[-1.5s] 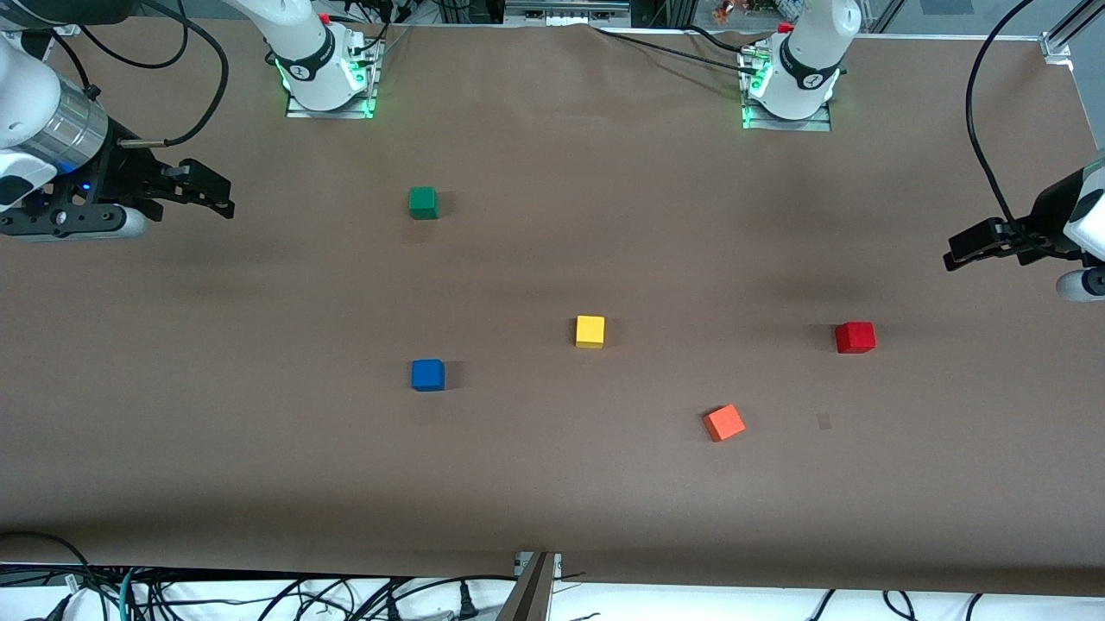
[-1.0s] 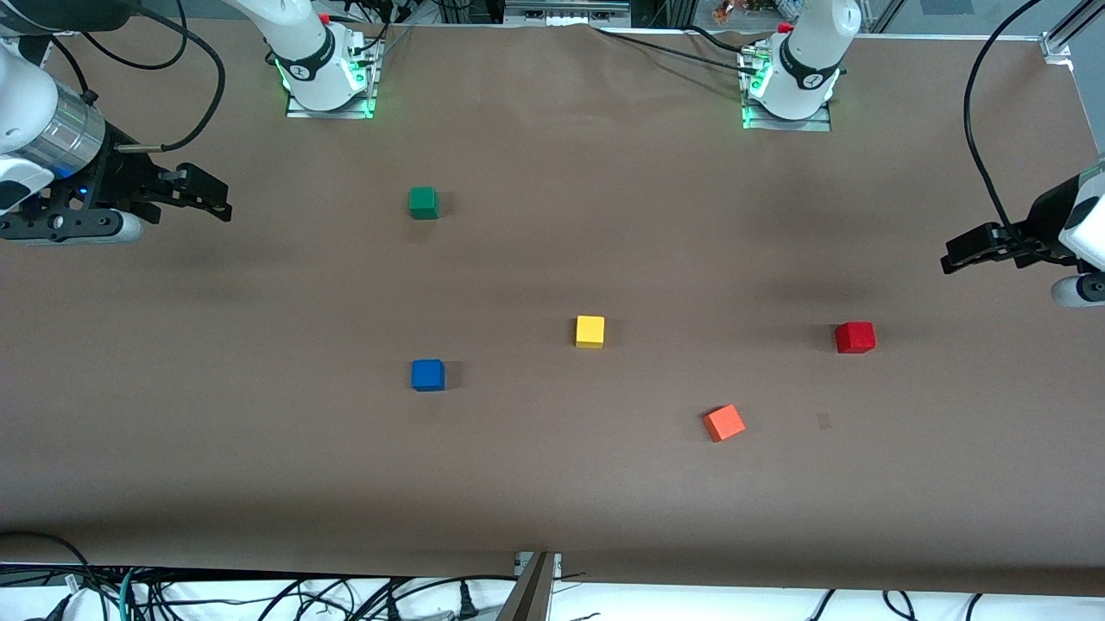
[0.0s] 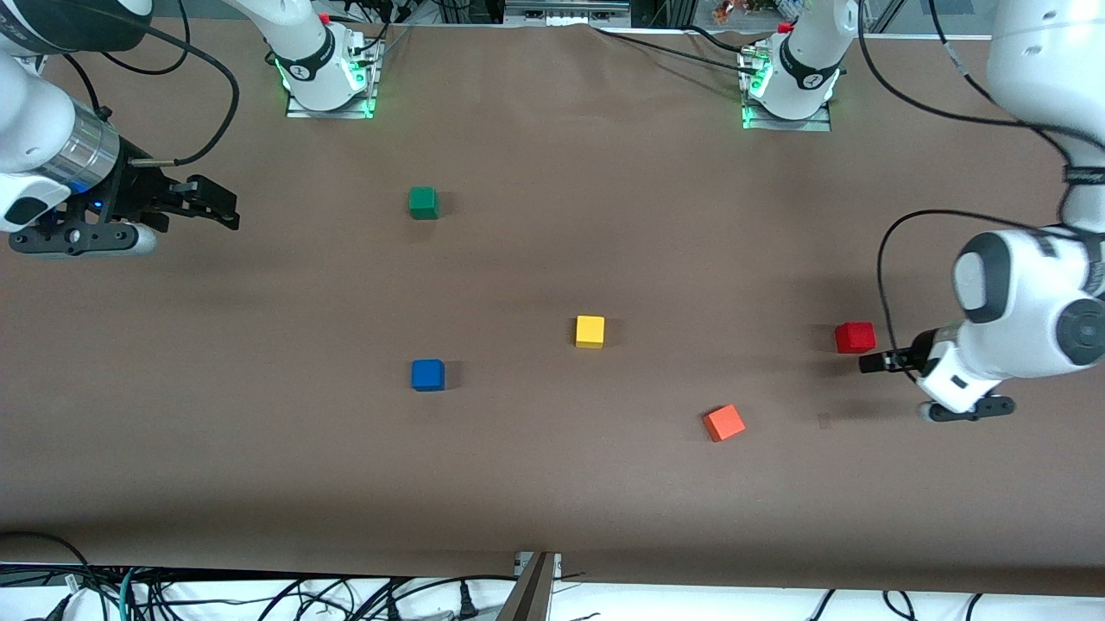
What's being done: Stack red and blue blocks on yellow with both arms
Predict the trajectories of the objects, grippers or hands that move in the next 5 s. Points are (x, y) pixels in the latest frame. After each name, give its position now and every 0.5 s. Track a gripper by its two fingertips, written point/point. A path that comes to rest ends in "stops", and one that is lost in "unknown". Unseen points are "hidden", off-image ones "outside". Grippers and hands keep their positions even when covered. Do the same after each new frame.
red block: (855, 338) (855, 338) (855, 338) (855, 346) (760, 353) (632, 332) (605, 328) (594, 326) hidden (594, 326) (594, 326)
robot's left gripper: (863, 366)/(912, 360) (833, 355)/(877, 351) (837, 339)/(878, 338) (842, 340)/(868, 340) (768, 365)/(798, 364) (603, 325)/(632, 326) (577, 316)/(605, 318) (578, 316)/(605, 318) (599, 341)/(652, 340) (781, 373)/(841, 357) (896, 330)/(963, 319)
robot's right gripper: (169, 226)/(234, 224) (171, 227)/(235, 224) (173, 226)/(237, 224) (175, 229)/(239, 226) (186, 235)/(249, 231) (282, 309)/(338, 303) (353, 367)/(401, 366) (384, 374)/(430, 375) (397, 377)/(441, 379) (411, 380)/(444, 381) (418, 374)/(445, 375)

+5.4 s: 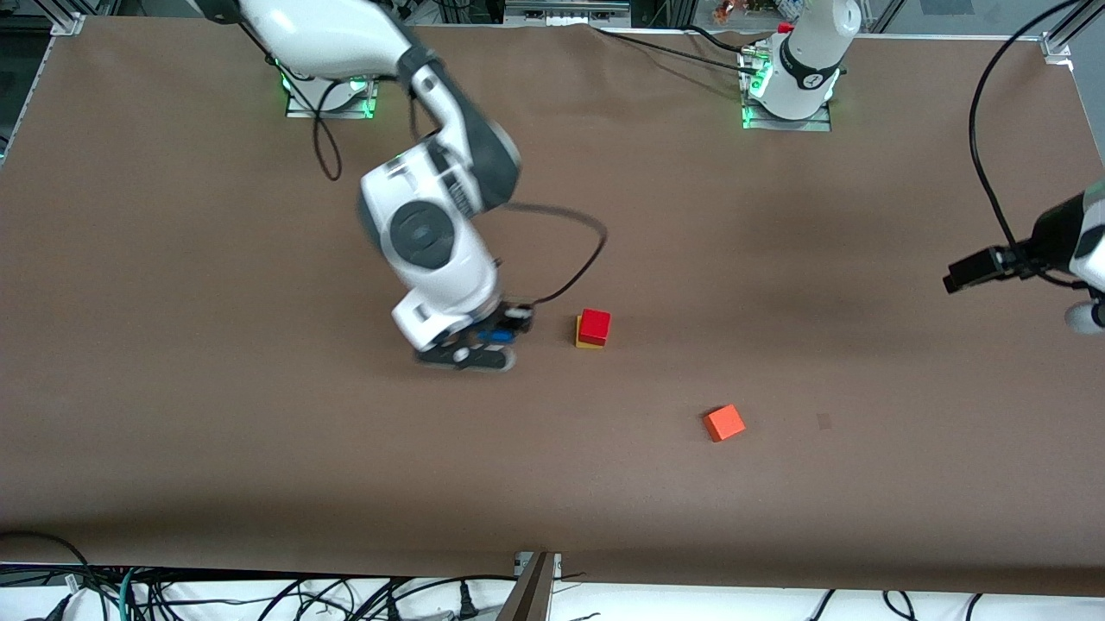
blue block: (499, 328) hidden hidden (596, 318) stops
robot's left gripper: (948, 287)/(1014, 274) (927, 261)/(992, 249) stops
robot's right gripper: (477, 331)/(508, 334) (582, 296)/(611, 298) (581, 312)/(610, 314) (583, 319)/(612, 320) (583, 321)/(612, 321) (584, 320)/(613, 320) (583, 321)/(612, 322) (579, 322)/(612, 323) (568, 319)/(618, 320) (498, 317)/(556, 324) (341, 290)/(402, 299)

